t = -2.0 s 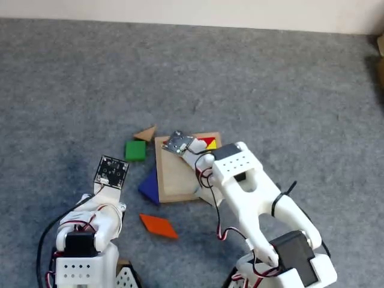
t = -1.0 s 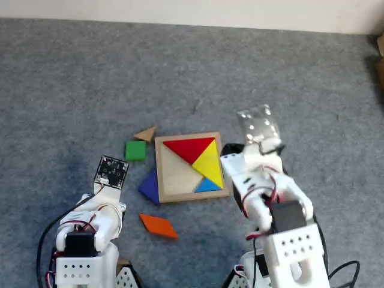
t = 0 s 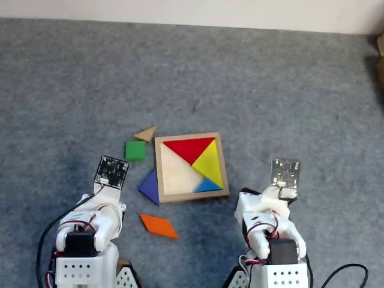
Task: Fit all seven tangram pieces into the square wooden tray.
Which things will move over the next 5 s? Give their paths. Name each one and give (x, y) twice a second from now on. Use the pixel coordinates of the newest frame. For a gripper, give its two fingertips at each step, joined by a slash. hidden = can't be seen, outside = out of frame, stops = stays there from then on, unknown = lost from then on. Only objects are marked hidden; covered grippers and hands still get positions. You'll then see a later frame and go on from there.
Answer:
green square piece: (136, 151) (136, 151) (136, 151) (136, 151) (136, 151) (136, 151) (137, 151) (155, 151) (182, 175) (184, 177) (187, 178)
left gripper: (112, 195)/(104, 194) (110, 194)/(103, 192) (112, 183)/(102, 180) (128, 161)/(105, 157) (147, 153)/(114, 148) (149, 159)/(120, 151) (148, 158)/(125, 150) (166, 159)/(144, 149) (193, 185)/(173, 169) (192, 184)/(169, 167) (190, 183)/(166, 165)

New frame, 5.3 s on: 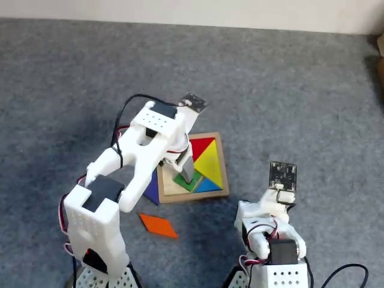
left gripper: (190, 183)/(163, 164) (197, 187)/(174, 169) (198, 179)/(173, 162) (184, 169)/(161, 152) (172, 170)/(148, 152) (179, 180)/(156, 162) (182, 172)/(161, 154) (173, 161)/(153, 145) (165, 151)/(144, 136) (157, 140)/(136, 127) (154, 141)/(135, 127)

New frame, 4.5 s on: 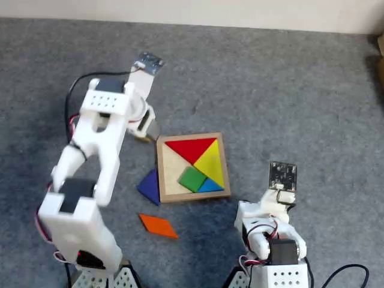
small tan triangle piece: (146, 134) (145, 134) (145, 134) (143, 133) (143, 132) (145, 130) (155, 138) (161, 152) (173, 167) (173, 171) (171, 172)
left gripper: (157, 140)/(136, 127) (154, 141)/(135, 127) (152, 142)/(134, 128) (149, 144)/(135, 129) (147, 144)/(137, 128) (148, 142)/(140, 126) (160, 149)/(151, 134) (167, 161)/(158, 147) (179, 175)/(169, 162) (181, 178)/(169, 166) (180, 177)/(167, 166)

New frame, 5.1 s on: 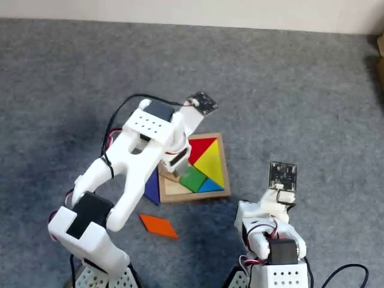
small tan triangle piece: (171, 172) (171, 170) (171, 168) (171, 164) stops
left gripper: (179, 176)/(166, 166) (178, 175)/(166, 164) (177, 174)/(167, 161) (177, 170)/(166, 159) (181, 171)/(167, 159) (192, 183)/(167, 162) (200, 178)/(173, 160) (195, 169)/(167, 155) (190, 160)/(161, 150) (184, 163)/(158, 152) (182, 166)/(157, 154)

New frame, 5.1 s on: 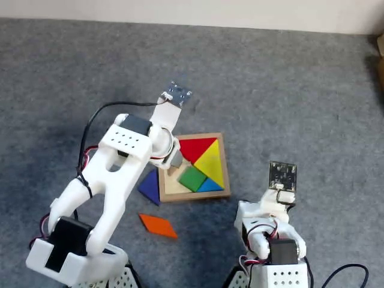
small tan triangle piece: (173, 163) (173, 163) (173, 163) (184, 165) stops
left gripper: (182, 166)/(157, 154) (178, 167)/(151, 155) (164, 162)/(144, 150) (178, 175)/(157, 162) (171, 175)/(150, 161) (164, 202)/(147, 184) (157, 229)/(143, 206) (155, 239)/(144, 215) (157, 237)/(148, 215) (159, 235)/(151, 215) (162, 232)/(154, 214)

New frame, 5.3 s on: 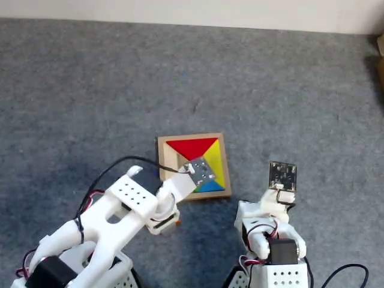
orange parallelogram piece: (161, 221) (156, 217) (155, 204) (155, 187) (158, 163) (161, 155) (164, 156) (167, 159) (167, 163) (172, 164) (172, 164)
left gripper: (164, 230)/(156, 214) (162, 224)/(153, 210) (162, 211)/(151, 198) (163, 192)/(151, 182) (166, 165)/(152, 159) (169, 157)/(154, 152) (172, 156)/(157, 152) (177, 156)/(159, 152) (178, 154)/(154, 148) (171, 158)/(151, 151) (168, 169)/(149, 160)

